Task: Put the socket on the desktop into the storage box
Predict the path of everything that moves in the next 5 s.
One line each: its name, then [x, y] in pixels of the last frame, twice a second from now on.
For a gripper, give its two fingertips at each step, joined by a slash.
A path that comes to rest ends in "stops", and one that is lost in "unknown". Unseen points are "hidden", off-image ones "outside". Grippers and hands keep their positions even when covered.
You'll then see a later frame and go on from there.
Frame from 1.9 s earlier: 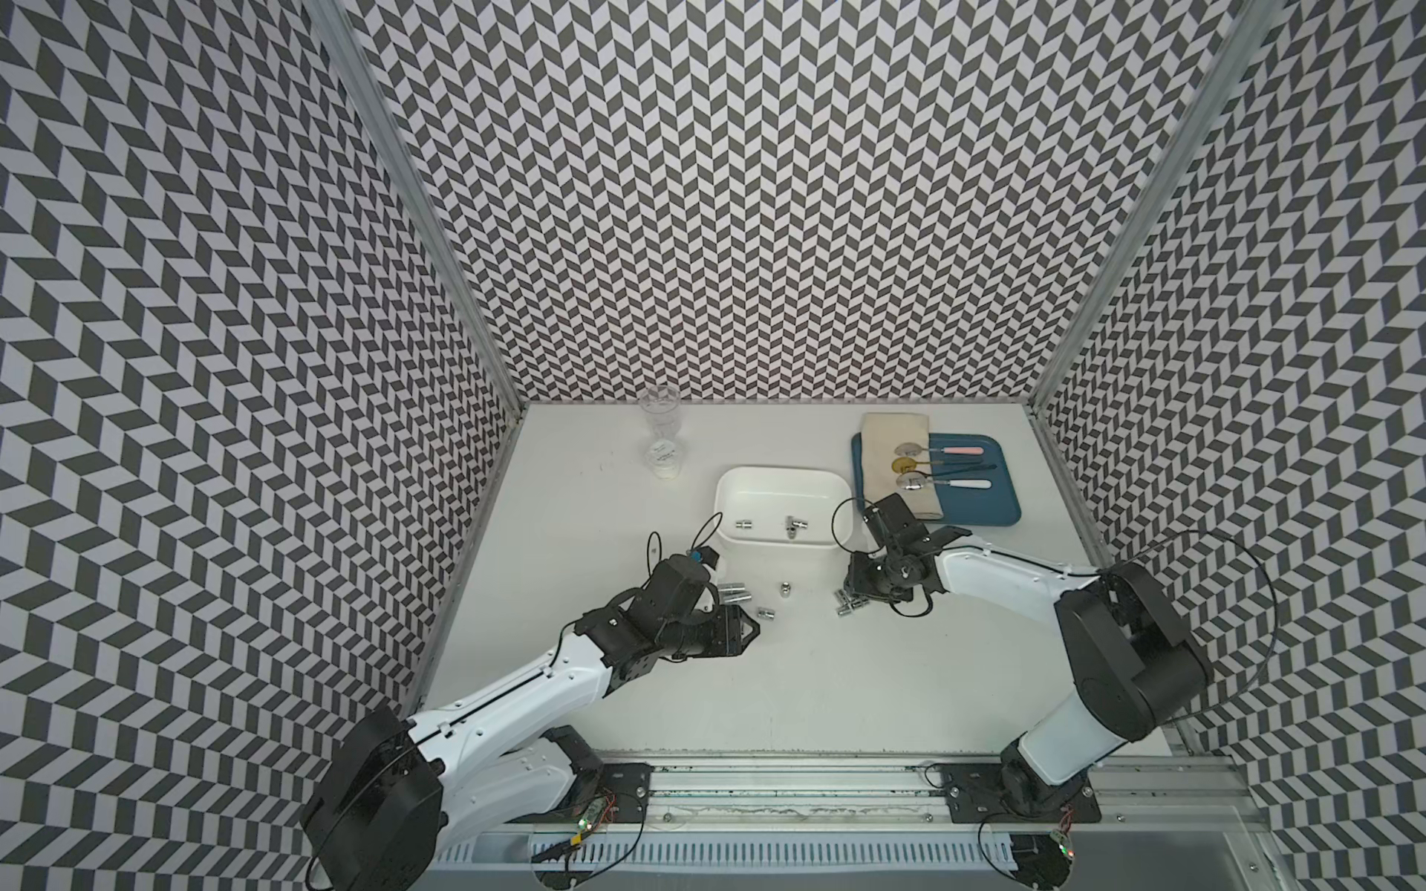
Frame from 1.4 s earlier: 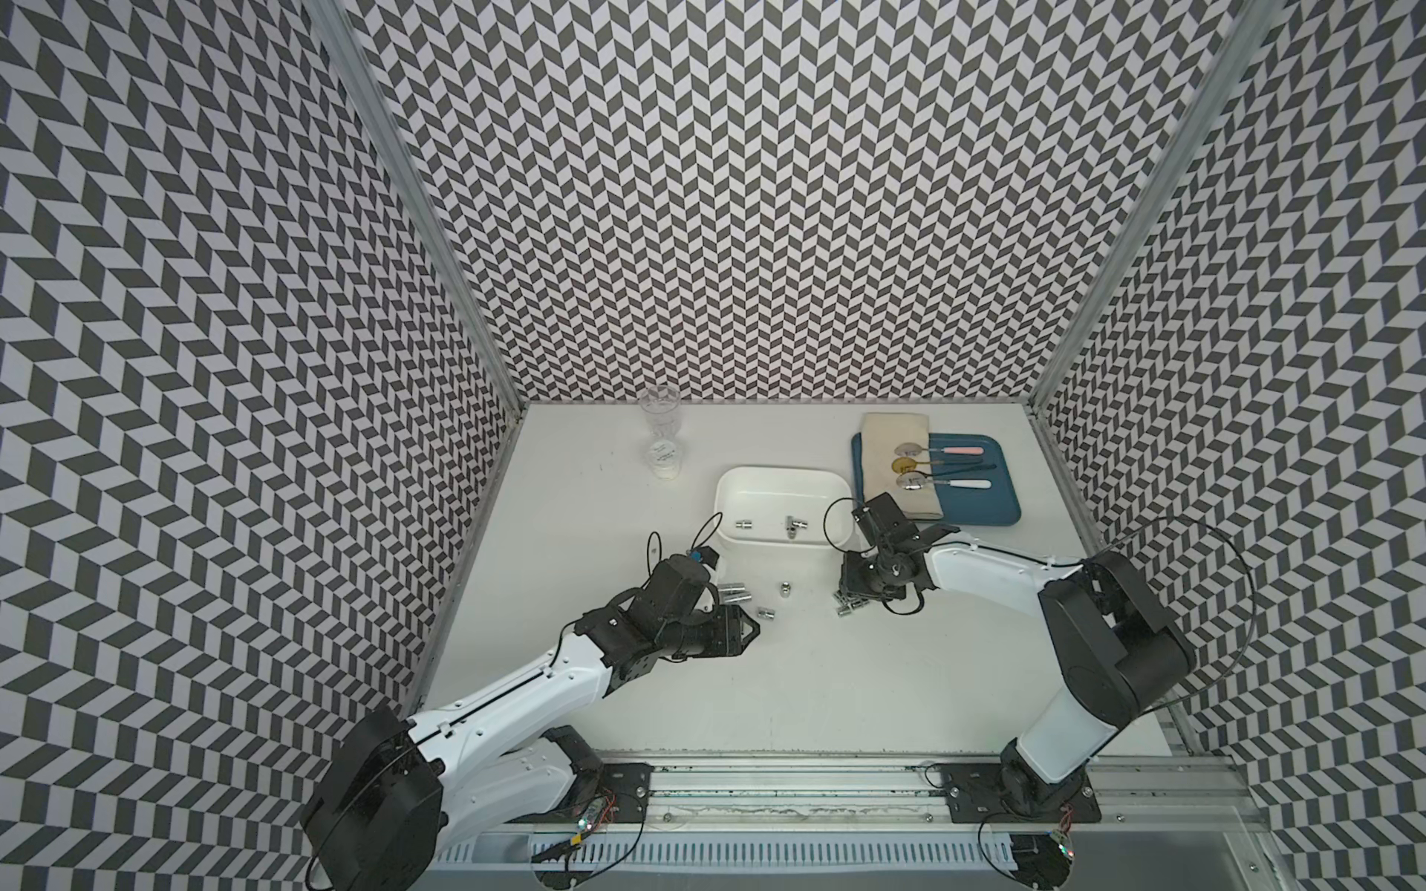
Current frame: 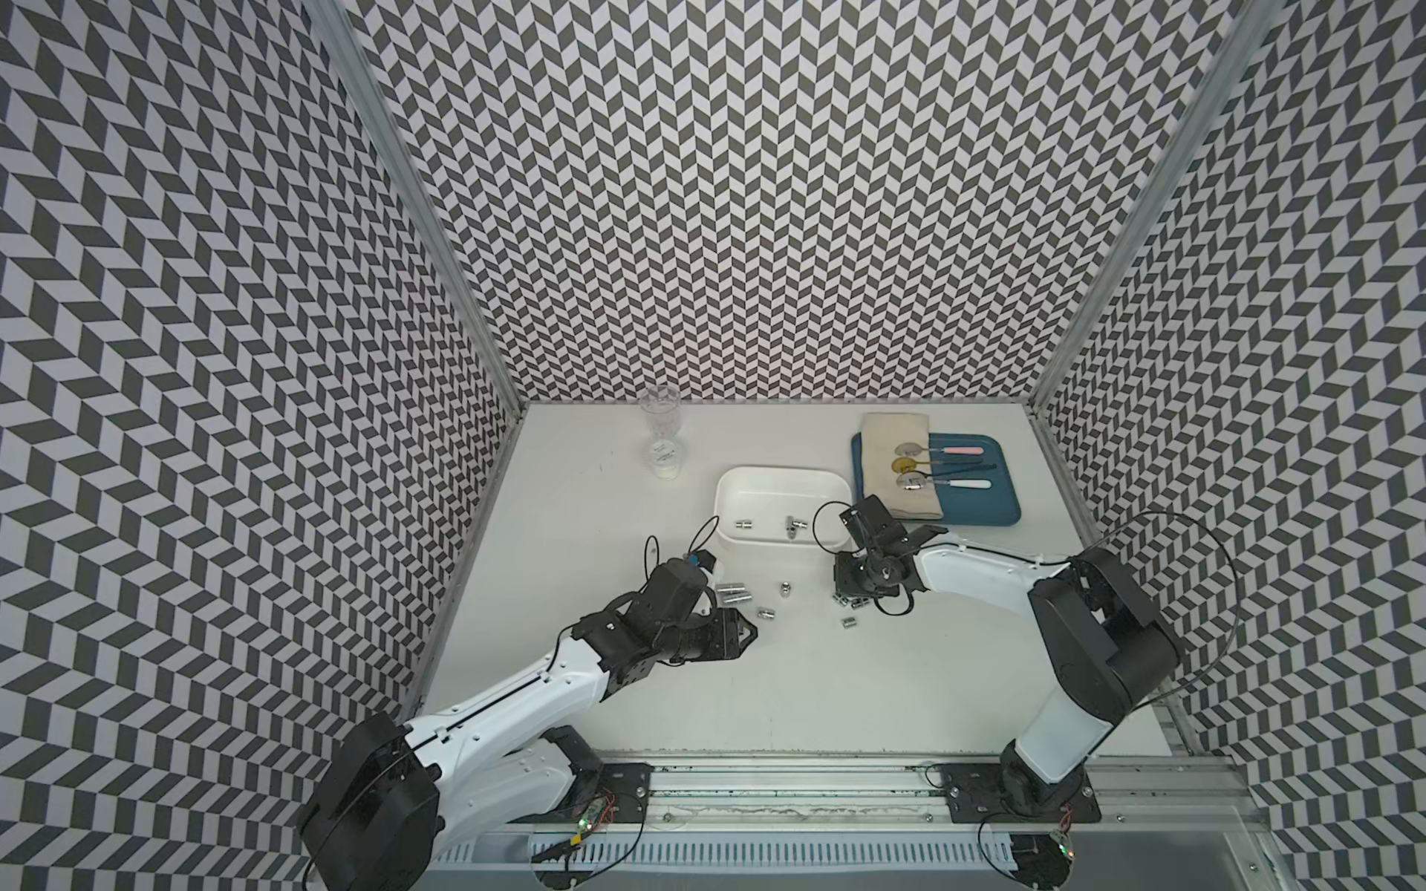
small metal socket: [849, 621] [853, 633] [858, 644] [862, 650] hidden hidden hidden hidden hidden hidden [773, 508]
robot's left gripper: [733, 636]/[757, 634] [733, 636]/[756, 634] [733, 638]/[756, 636] [734, 639]/[758, 637] [736, 637]/[759, 635] [735, 640]/[759, 638] [735, 642]/[758, 639] [727, 627]/[750, 623] [698, 606]/[721, 598] [693, 597]/[715, 588] [692, 596]/[714, 587]
robot's right gripper: [838, 583]/[850, 584] [838, 582]/[849, 583] [838, 572]/[860, 574] [853, 616]/[878, 615] [867, 691]/[893, 689] [872, 688]/[887, 687] [873, 687]/[885, 686] [846, 632]/[858, 631] [825, 545]/[837, 545] [802, 513]/[813, 513] [787, 500]/[804, 500]

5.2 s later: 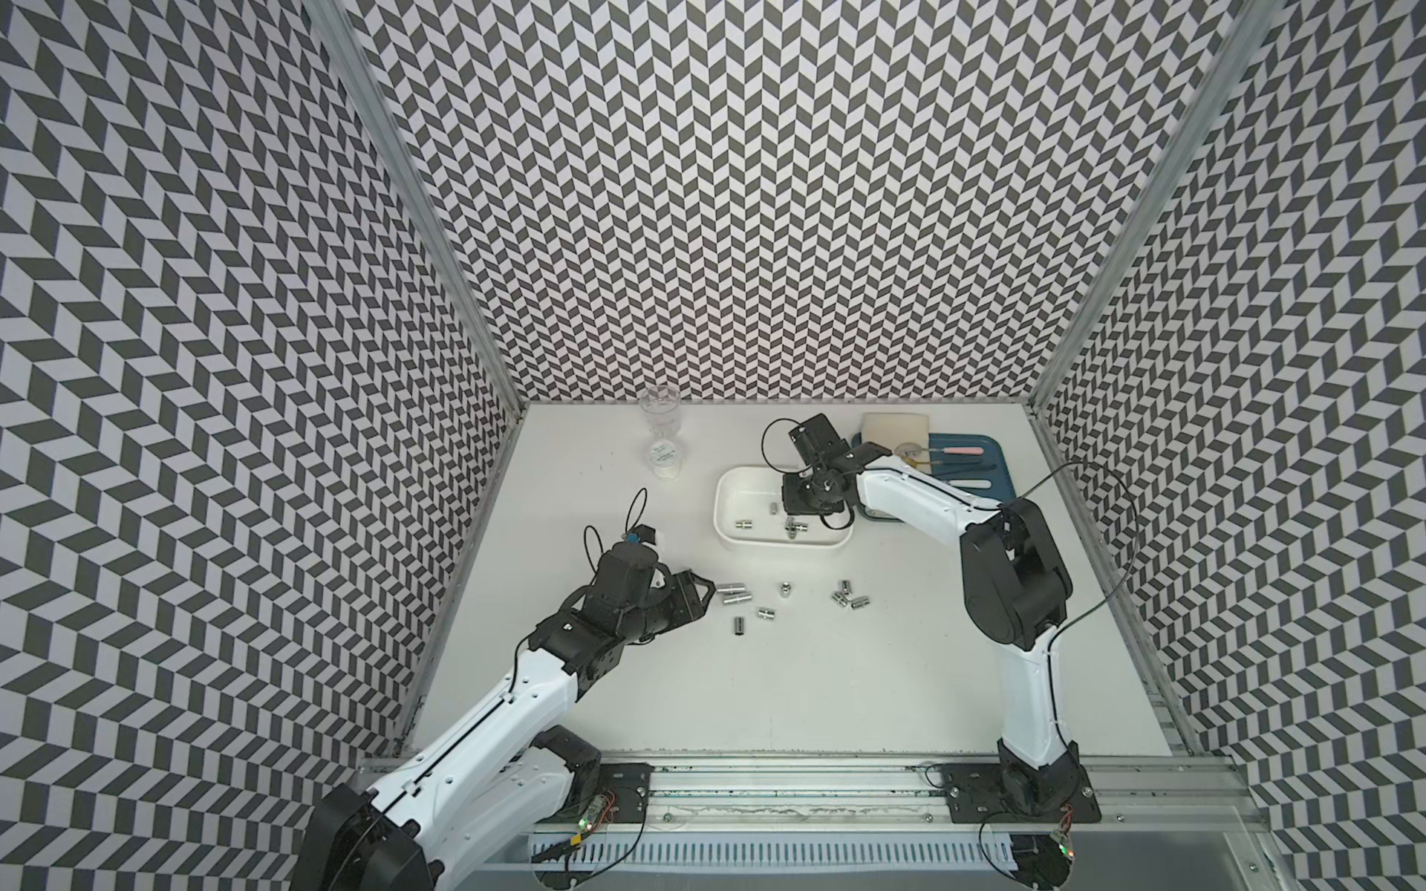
robot's left gripper: [692, 596]/[713, 587] [696, 602]/[718, 594] [722, 591]/[744, 585] [762, 596]/[784, 594] [766, 596]/[788, 594] [764, 601]/[785, 600] [762, 604]/[784, 602] [755, 598]/[777, 595] [724, 585]/[746, 579] [691, 575]/[712, 567] [670, 575]/[691, 565]
robot's right gripper: [787, 501]/[805, 501] [798, 499]/[818, 500] [830, 531]/[853, 531] [845, 556]/[867, 555] [845, 573]/[865, 571] [840, 583]/[859, 581] [840, 585]/[852, 584] [841, 583]/[853, 582] [836, 555]/[848, 554] [819, 518]/[831, 517] [796, 507]/[807, 506]

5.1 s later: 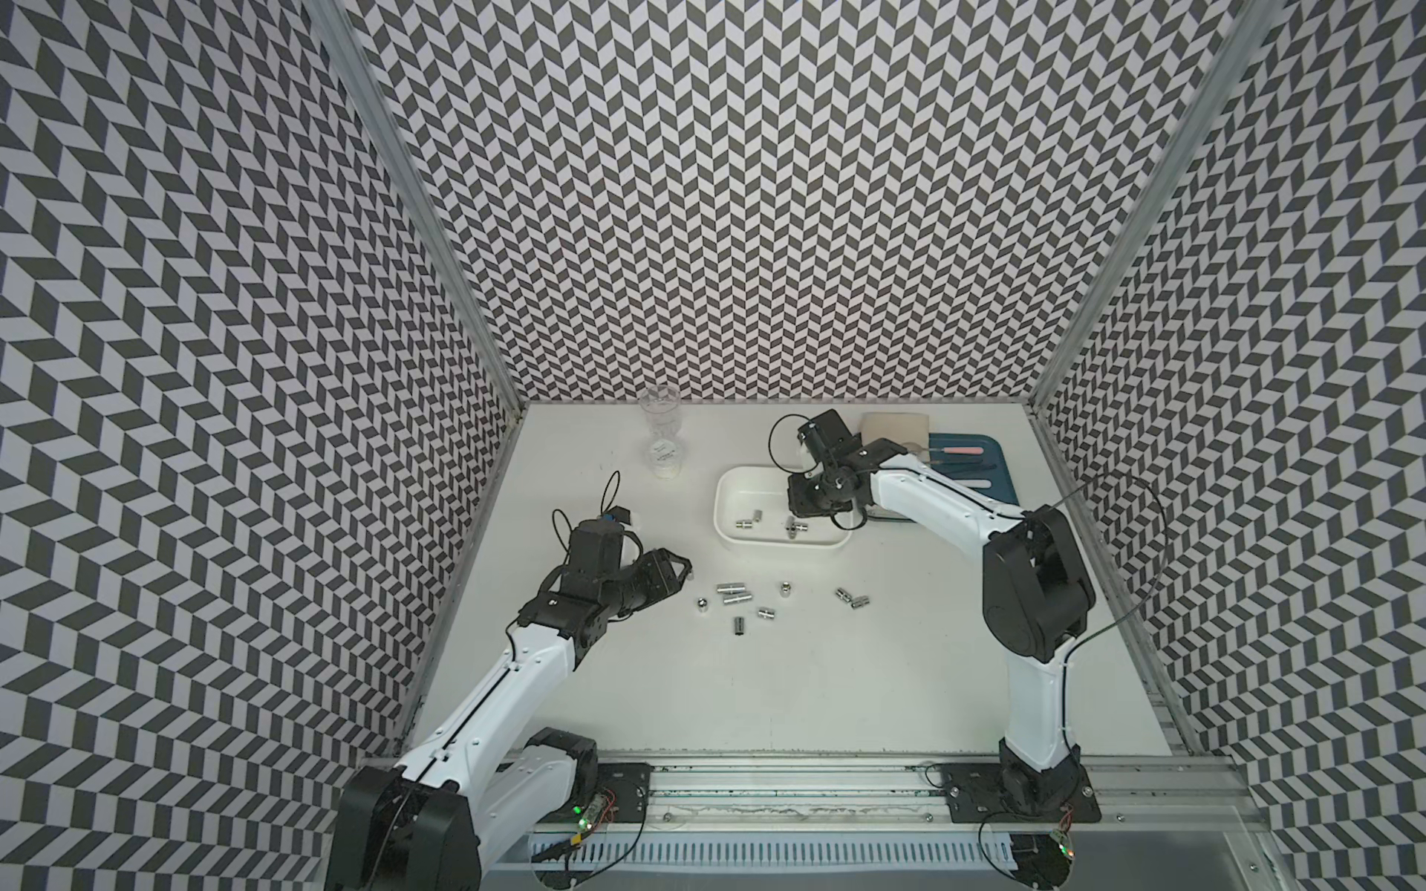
robot's left gripper: [669, 575]/[689, 564] [665, 580]/[685, 568] [664, 583]/[684, 572] [664, 578]/[685, 568] [666, 573]/[688, 562] [680, 566]/[700, 559] [679, 575]/[697, 571] [684, 574]/[691, 573] [685, 569]/[693, 568] [705, 530]/[712, 529] [740, 509]/[747, 509]
robot's right gripper: [791, 505]/[802, 505] [775, 514]/[786, 513] [777, 513]/[793, 512] [785, 539]/[801, 536] [776, 582]/[793, 569] [779, 610]/[796, 597] [781, 611]/[798, 597] [783, 611]/[800, 598] [784, 609]/[801, 597] [804, 579]/[823, 573] [815, 583]/[834, 576]

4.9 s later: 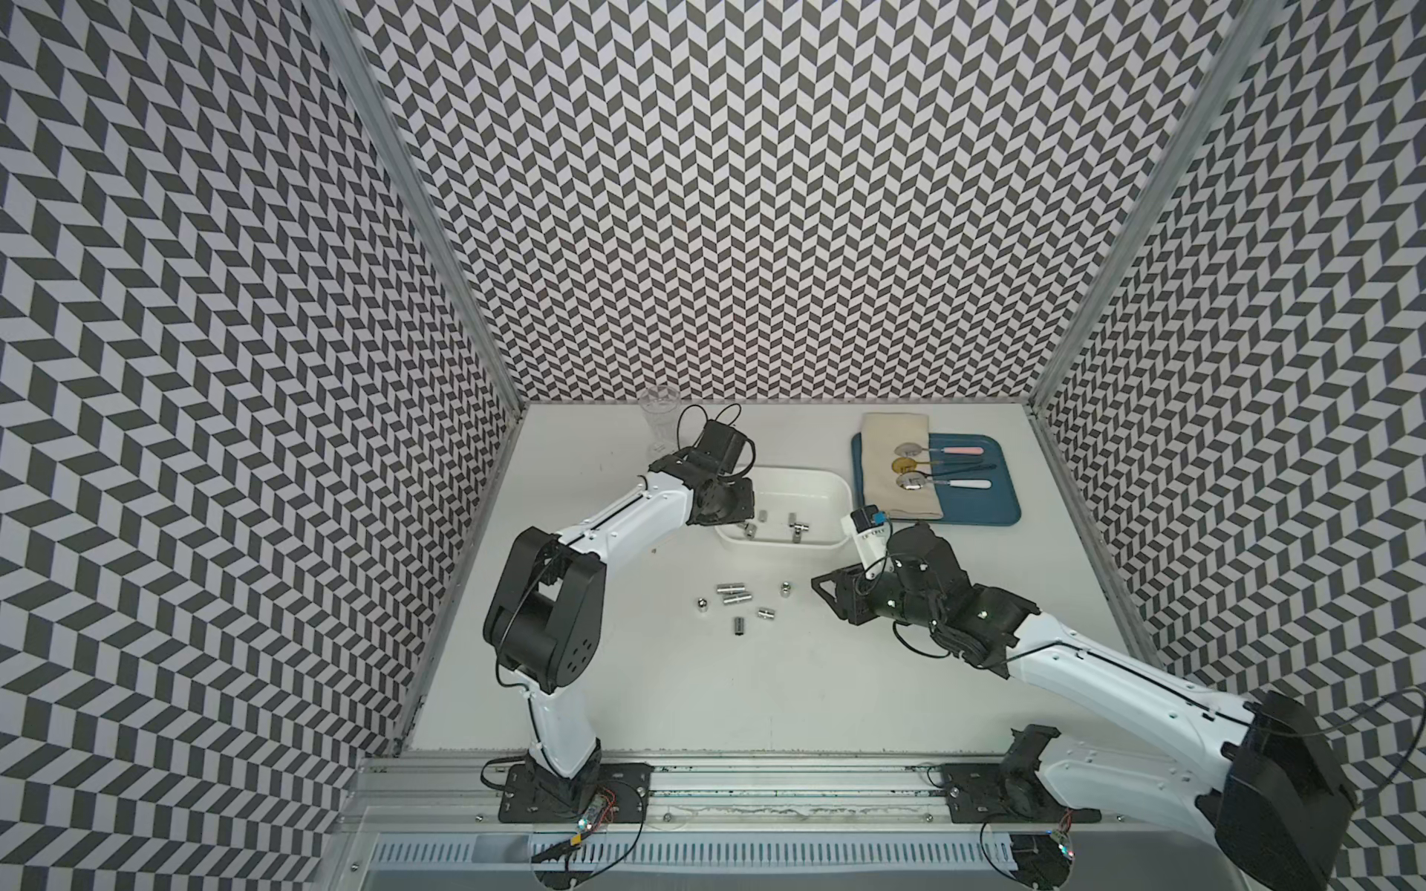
robot's left gripper: [735, 509]/[742, 508] [749, 514]/[756, 513] [745, 515]/[759, 514] [738, 503]/[754, 502] [733, 541]/[752, 540] [751, 593]/[770, 593] [756, 615]/[775, 616] [756, 625]/[775, 625] stops
robot's right gripper: [813, 582]/[832, 576] [822, 583]/[842, 578] [825, 582]/[844, 577] [831, 586]/[853, 581] [845, 583]/[873, 580] [864, 584]/[894, 584] [856, 598]/[886, 597] [850, 606]/[879, 604] [845, 608]/[872, 604] stops

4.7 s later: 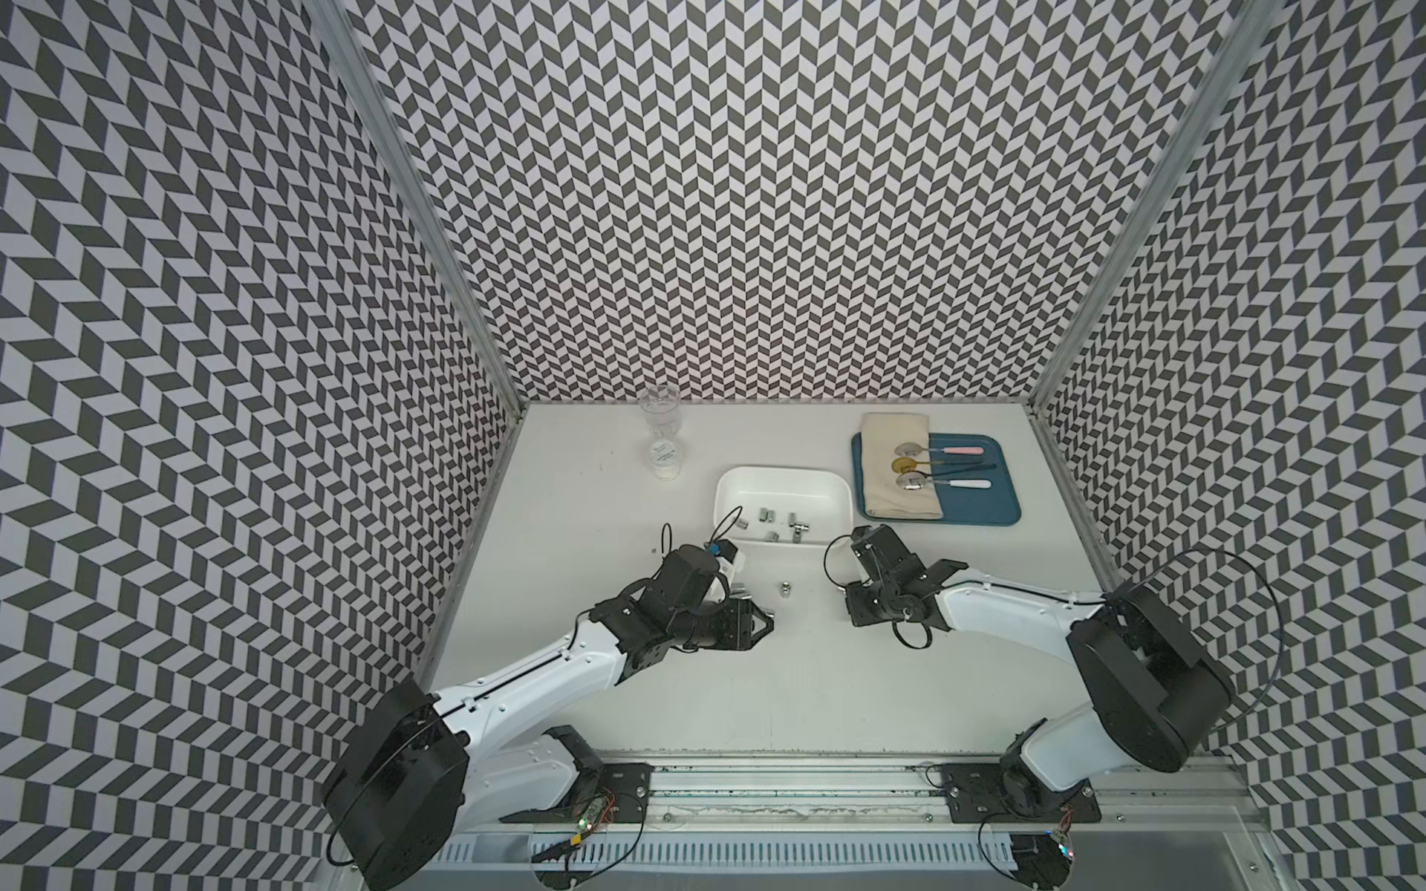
robot's left gripper: [755, 626]/[773, 626] [755, 626]/[773, 626] [753, 619]/[771, 619] [730, 600]/[749, 597] [701, 594]/[719, 587] [694, 598]/[712, 591] [693, 597]/[711, 590] [694, 598]/[712, 591] [705, 612]/[723, 606] [730, 630]/[750, 627] [757, 627]/[778, 627]
robot's right gripper: [848, 605]/[865, 602] [853, 609]/[869, 606] [848, 579]/[865, 576] [824, 546]/[841, 544] [787, 517]/[803, 515] [768, 517]/[784, 514] [763, 525]/[783, 522] [762, 521]/[785, 517] [781, 510]/[805, 505] [819, 531]/[845, 526] [837, 557]/[866, 553]

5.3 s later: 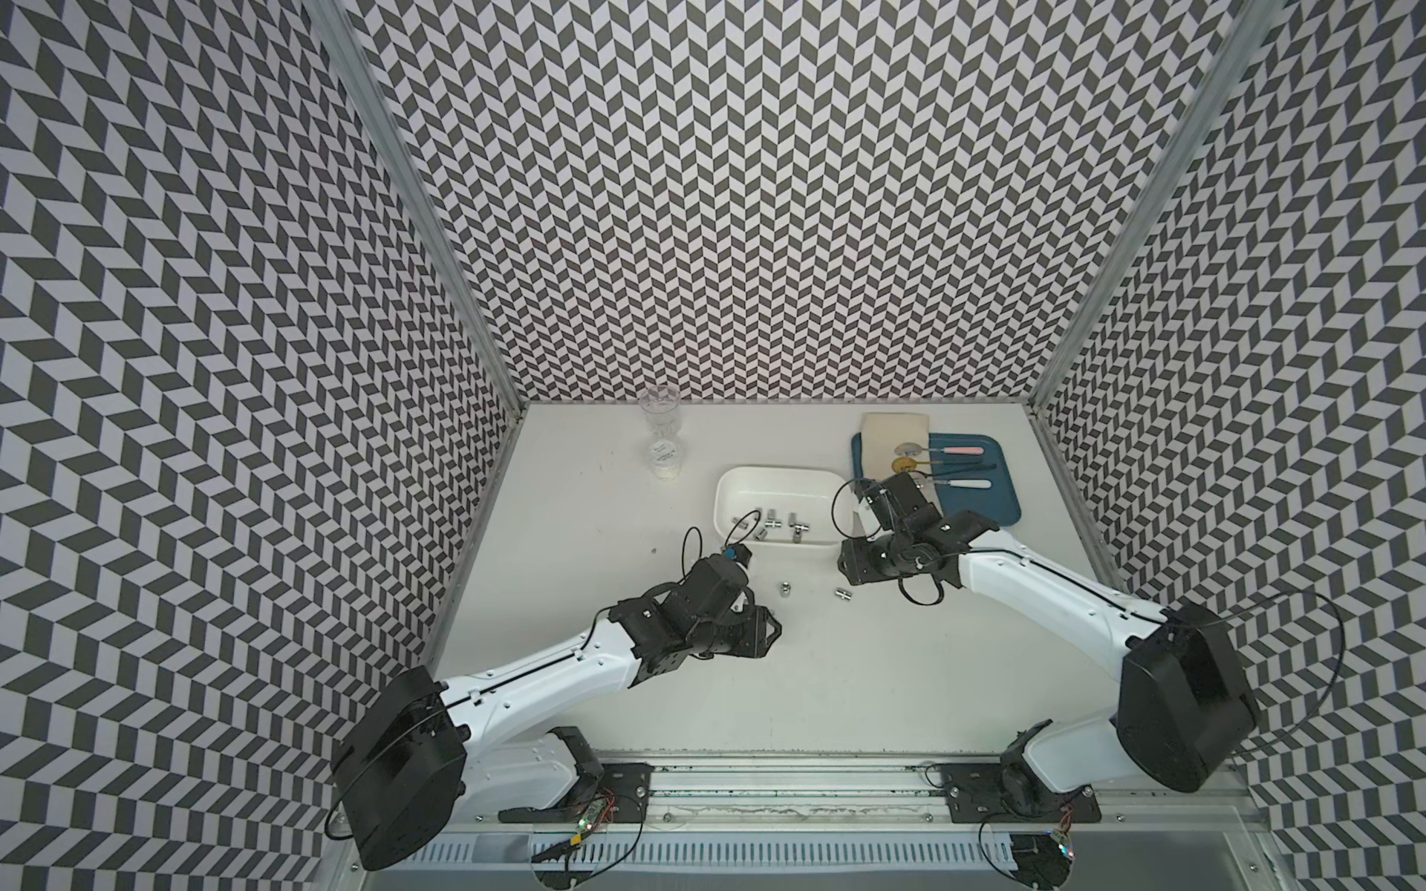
robot's left gripper: [759, 629]/[781, 631] [759, 633]/[781, 636] [758, 633]/[781, 636] [757, 635]/[779, 638] [757, 634]/[779, 637] [757, 634]/[779, 636] [730, 600]/[752, 598] [698, 580]/[718, 574] [687, 576]/[706, 569] stops
robot's right gripper: [840, 565]/[869, 561] [840, 581]/[865, 577] [833, 595]/[855, 590] [831, 603]/[848, 598] [827, 608]/[842, 602] [830, 607]/[839, 603] [816, 575]/[825, 571] [792, 524]/[801, 521] stops

